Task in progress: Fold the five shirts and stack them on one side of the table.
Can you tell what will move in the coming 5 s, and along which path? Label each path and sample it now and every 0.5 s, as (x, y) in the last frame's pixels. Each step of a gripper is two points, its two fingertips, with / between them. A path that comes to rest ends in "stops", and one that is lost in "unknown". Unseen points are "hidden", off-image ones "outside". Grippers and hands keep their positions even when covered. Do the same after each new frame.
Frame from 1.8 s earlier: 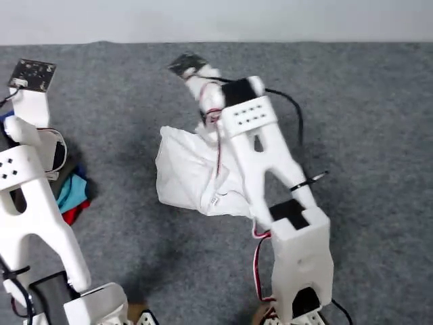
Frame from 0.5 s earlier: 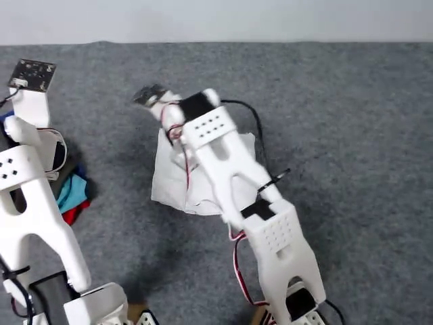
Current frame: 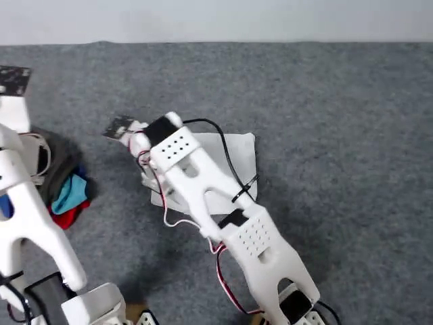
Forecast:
white shirt: (204, 173) (204, 173) (204, 173) (204, 173) (204, 173) (205, 173) (217, 172) (251, 160) (276, 140) (274, 134) (274, 135)
left gripper: (31, 167)/(33, 161) (28, 169)/(30, 163) (28, 169)/(30, 163) (28, 169)/(30, 163) (30, 171)/(32, 166) (34, 175)/(37, 169) stops
right gripper: (162, 191)/(167, 187) (162, 191)/(167, 187) (170, 192)/(175, 188) (176, 182)/(181, 178) (194, 172)/(200, 169) (220, 164)/(225, 163) (236, 169)/(241, 168) (275, 153)/(280, 151) (298, 126)/(302, 123) (294, 114)/(299, 112) (290, 117)/(295, 118)

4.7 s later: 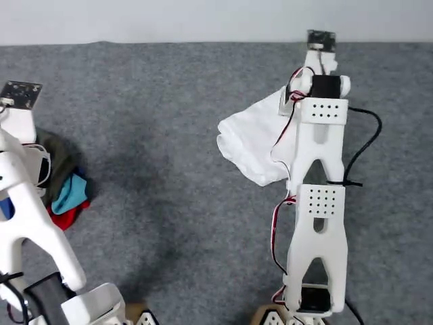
white shirt: (274, 134) (275, 135) (275, 137) (274, 134) (308, 139) (348, 154) (378, 171) (395, 181) (388, 183) (385, 186) (385, 187)
left gripper: (35, 175)/(37, 169) (39, 174)/(42, 168) (43, 173)/(46, 168) stops
right gripper: (295, 111)/(301, 111) (286, 122)/(292, 123) (278, 132)/(282, 135) (281, 134)/(286, 137) (324, 137)/(329, 139) (370, 151)/(375, 154) (405, 170)/(410, 173) (409, 171)/(414, 174) (376, 182)/(381, 185) (367, 180)/(372, 182) (394, 179)/(399, 181)

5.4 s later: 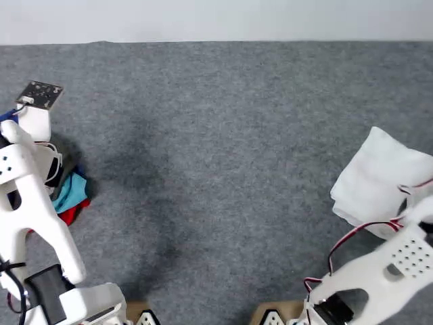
dark olive printed shirt: (34, 167) (34, 167) (34, 167) (31, 166) (28, 165) (23, 137) (8, 137) (18, 161) stops
turquoise shirt: (54, 184) (54, 184) (54, 184) (54, 184) (54, 184) (64, 175) (47, 166) (39, 173) stops
red shirt: (50, 209) (50, 209) (50, 209) (50, 209) (50, 209) (43, 206) (39, 209) (38, 212) stops
royal blue shirt: (20, 173) (20, 173) (20, 173) (20, 173) (20, 173) (22, 176) (19, 186) stops
right gripper: (407, 207)/(413, 210) (419, 202)/(424, 205) (399, 186)/(405, 190) (365, 191)/(371, 194) (331, 196)/(337, 198) (317, 198)/(323, 200) stops

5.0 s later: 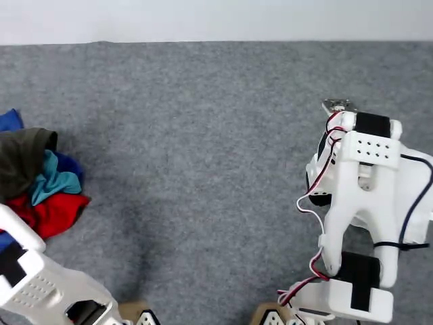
dark olive printed shirt: (18, 161) (20, 159) (22, 156) (24, 154) (25, 154) (26, 154) (79, 139) (167, 114) (207, 122) (186, 161) (186, 161)
left gripper: outside outside outside (6, 146)/(11, 131) (19, 148)/(24, 136) (31, 150)/(37, 141) (73, 127)/(78, 121) (133, 89)/(138, 84) (123, 94)/(134, 90) (83, 143)/(104, 137) (190, 149)/(210, 142)
right gripper: (317, 198)/(323, 199) (316, 197)/(322, 199) (314, 197)/(320, 199) (312, 198)/(318, 199) (312, 200)/(318, 202) (311, 203)/(317, 205) (311, 204)/(317, 206) (311, 204)/(317, 206) (311, 204)/(317, 206) (316, 202)/(322, 203) (333, 194)/(339, 196)

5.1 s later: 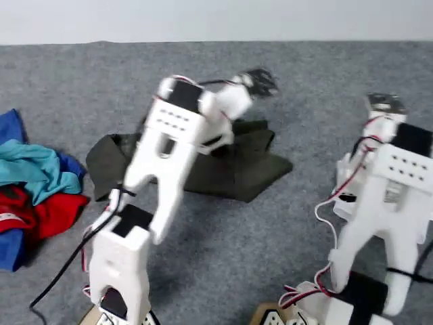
dark olive printed shirt: (186, 161) (186, 161) (180, 156) (177, 139) (150, 162) (129, 179) (130, 174) (131, 169) (138, 152) (152, 118) (166, 85)
left gripper: (205, 154)/(224, 149) (249, 165)/(260, 163) (246, 144)/(251, 144) (193, 102)/(210, 93) (116, 162)/(126, 156) (53, 209)/(57, 205) (47, 200)/(51, 195) (41, 190)/(45, 186) (36, 161)/(40, 157) (33, 102)/(38, 99) (30, 44)/(35, 41)
right gripper: (344, 194)/(350, 196) (363, 197)/(369, 200) (363, 197)/(369, 200) (344, 190)/(350, 192) (287, 171)/(297, 174) (240, 154)/(252, 157) (226, 140)/(236, 140) (213, 126)/(219, 124) (221, 101)/(226, 98) (262, 60)/(268, 57) (303, 19)/(309, 16)

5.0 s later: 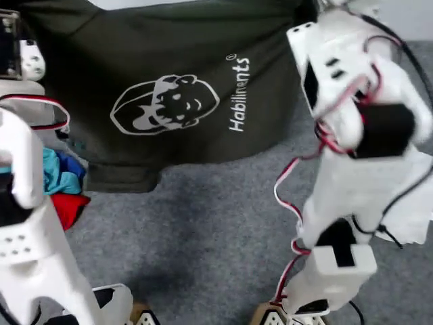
dark olive printed shirt: (166, 85) (173, 110) (179, 135) (185, 132) (191, 129) (194, 129) (191, 154) (190, 167) (192, 170) stops
left gripper: (30, 44)/(35, 41) (36, 53)/(41, 49) (42, 62)/(47, 58) (76, 53)/(82, 50) (111, 43)/(116, 42) (115, 52)/(120, 51) (113, 97)/(119, 94) (111, 132)/(121, 129) (98, 163)/(114, 179) (92, 155)/(104, 169) (113, 166)/(124, 177)
right gripper: (303, 19)/(309, 16) (313, 29)/(319, 26) (323, 39)/(329, 37) (301, 39)/(307, 37) (279, 39)/(285, 37) (279, 43)/(284, 41) (280, 84)/(285, 81) (284, 117)/(289, 114) (293, 128)/(302, 135) (287, 123)/(300, 131) (279, 129)/(292, 136)

